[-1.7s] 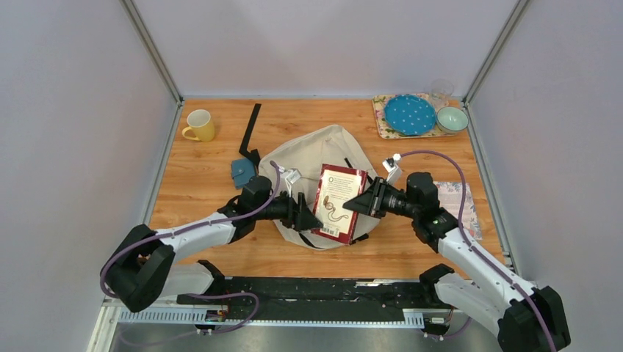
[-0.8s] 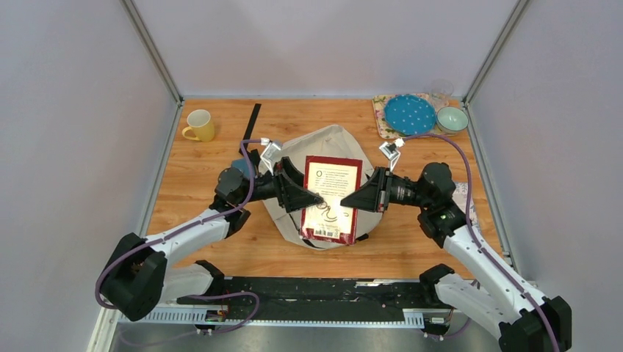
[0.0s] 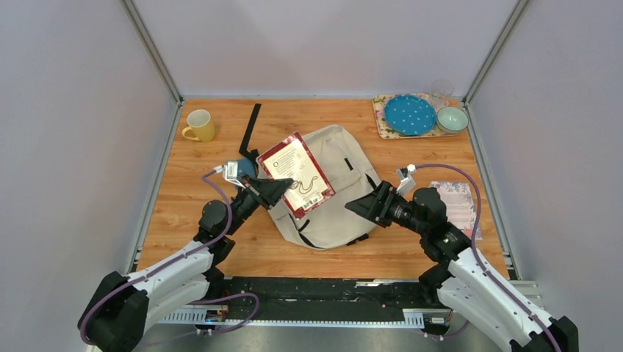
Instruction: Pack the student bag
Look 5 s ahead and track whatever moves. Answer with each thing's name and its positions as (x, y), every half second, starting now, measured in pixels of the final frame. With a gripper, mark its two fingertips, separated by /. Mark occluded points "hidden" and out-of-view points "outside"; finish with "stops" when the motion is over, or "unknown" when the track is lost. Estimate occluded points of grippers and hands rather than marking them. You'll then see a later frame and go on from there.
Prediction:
red-bordered book: (296, 175) (295, 169) (295, 167) (305, 171) (362, 176) (431, 184) (436, 190) (437, 194) stops
robot's left gripper: (290, 178)/(291, 178) (286, 168)/(287, 168) (290, 169)/(291, 169) (293, 171)/(294, 171) (311, 184)/(323, 189) (341, 218)/(349, 234) (356, 226)/(363, 243) (355, 230)/(356, 232) (356, 229)/(356, 229) (354, 213)/(354, 213) (357, 218)/(357, 218)
robot's right gripper: (346, 205)/(356, 210) (329, 193)/(336, 199) (314, 184)/(319, 189) (312, 180)/(312, 181) (369, 184)/(370, 185) (429, 199)/(432, 201) (435, 207)/(438, 209) (436, 209)/(438, 211) stops

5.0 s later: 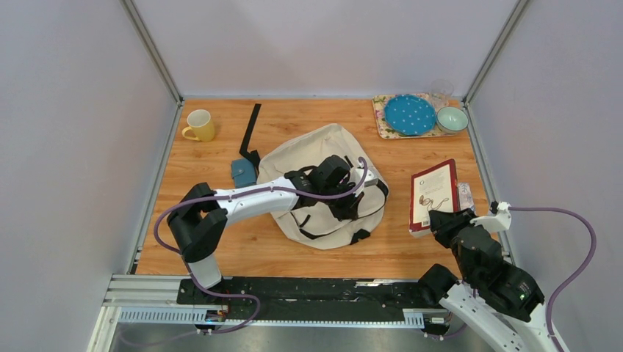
red-bordered book: (434, 197) (433, 198) (433, 198) (432, 198) (393, 205) (360, 203) (338, 195) (326, 184) (325, 184) hidden hidden
robot's left gripper: (358, 219)/(358, 219) (359, 225)/(359, 225) (359, 228)/(359, 228) (355, 214)/(355, 214) (346, 166)/(346, 166) (345, 174)/(345, 174) (339, 180)/(339, 180) (339, 183)/(339, 183) (338, 185)/(338, 185) (336, 187)/(336, 187) (322, 187)/(322, 187)
robot's right gripper: (433, 212)/(435, 214) (432, 213)/(434, 215) (431, 213)/(434, 215) (431, 213)/(433, 215) (398, 218)/(400, 219) (365, 213)/(366, 215) (343, 200)/(344, 202) (330, 187)/(334, 194) (337, 197)/(349, 208) (335, 205)/(336, 206) (333, 200)/(339, 205)

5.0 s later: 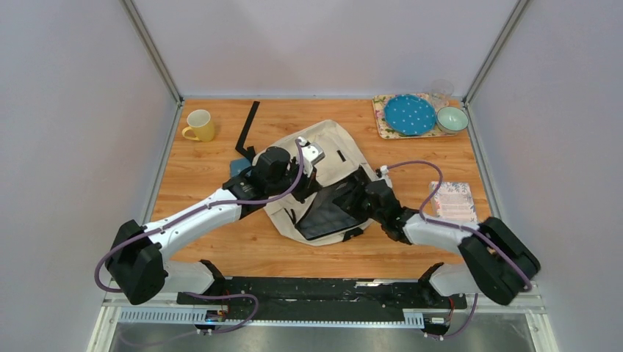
floral-cover book: (456, 210) (456, 210) (454, 211) (449, 211) (444, 210) (438, 210) (414, 216) (406, 218) stops
robot's left gripper: (322, 188)/(322, 188) (318, 195)/(329, 207) (327, 194)/(337, 208) (342, 205)/(351, 220) (343, 208)/(352, 222) (358, 196)/(369, 208) (383, 205)/(395, 216) (382, 224)/(395, 232) (388, 226)/(396, 231) (392, 223)/(399, 227) (388, 225)/(397, 229)
robot's right gripper: (334, 200)/(341, 206) (367, 206)/(382, 216) (440, 178)/(457, 200) (458, 182)/(475, 205) (462, 185)/(481, 206) (444, 185)/(458, 205) (419, 194)/(431, 214) (415, 205)/(427, 226) stops

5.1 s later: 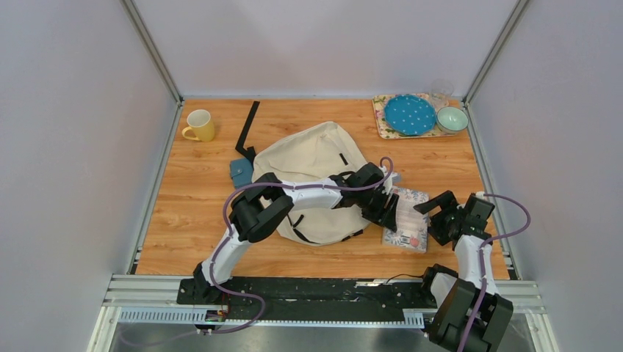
floral-cover book: (406, 219) (405, 220) (407, 220) (407, 219) (407, 221) (408, 220) (406, 204) (402, 177) (397, 177) (391, 178) (385, 179)
robot's left gripper: (385, 227)/(397, 231) (386, 227)/(393, 230) (392, 224)/(399, 226) (391, 225)/(399, 227) (391, 228)/(394, 229) (399, 224)/(400, 224) (399, 216)/(399, 216) (380, 175)/(380, 175) (377, 187)/(377, 187) (370, 187)/(371, 190) (353, 176)/(362, 181)
robot's right gripper: (415, 206)/(426, 226) (414, 207)/(426, 227) (415, 207)/(427, 227) (414, 207)/(426, 227) (415, 207)/(427, 227) (414, 212)/(426, 232) (418, 198)/(432, 219) (419, 177)/(434, 193) (404, 171)/(414, 181) (396, 174)/(397, 175) (389, 174)/(390, 175)

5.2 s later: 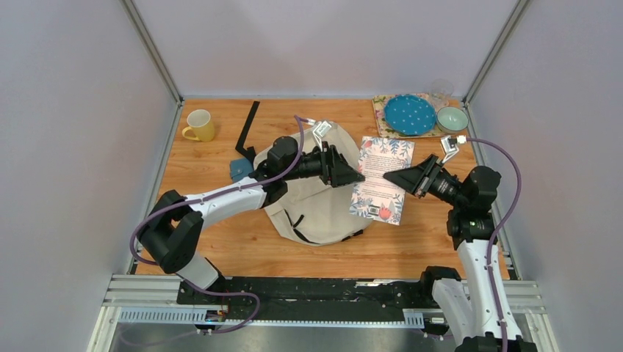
floral-cover book: (382, 180) (373, 185) (357, 191) (332, 186) (320, 175) (318, 171) (324, 169) (363, 177) (406, 182) (423, 183) (419, 188)
robot's left gripper: (356, 171)/(364, 176) (359, 164)/(360, 169) (357, 168)/(356, 169) (316, 171)/(318, 170) (303, 163)/(304, 161) (302, 160)/(302, 158) (301, 162)/(301, 160) (318, 178)/(334, 182) (334, 215)/(345, 234) (347, 221)/(356, 241) (346, 222)/(350, 230)
robot's right gripper: (384, 174)/(385, 174) (378, 179)/(378, 179) (371, 177)/(372, 177) (375, 186)/(386, 194) (352, 193)/(361, 201) (334, 182)/(340, 192) (328, 180)/(329, 182) (367, 182)/(370, 185) (411, 191)/(416, 194) (418, 197)/(423, 200) (419, 200)/(423, 203)

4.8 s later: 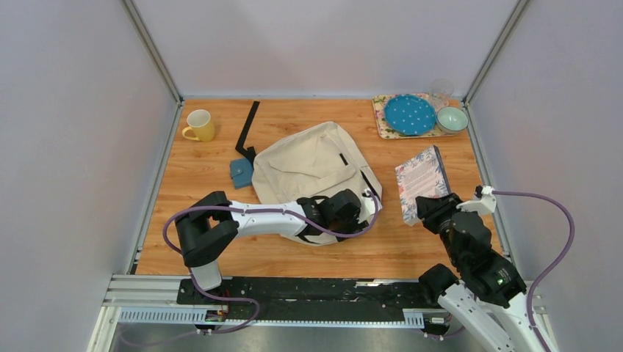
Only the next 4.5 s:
floral-cover book: (423, 185) (412, 194) (400, 203) (388, 212) hidden hidden hidden hidden hidden hidden
robot's left gripper: (344, 219)/(351, 232) (348, 227)/(348, 227) (348, 197)/(348, 197) (339, 178)/(339, 178) (344, 177)/(344, 177) (344, 177)/(344, 177) (341, 181)/(341, 181) stops
robot's right gripper: (419, 198)/(423, 201) (419, 201)/(423, 204) (420, 213)/(425, 216) (390, 222)/(393, 225) (360, 212)/(361, 215) (347, 195)/(348, 199) (332, 179)/(334, 183) (320, 186)/(329, 201) (334, 196)/(342, 205) (341, 197)/(341, 197)

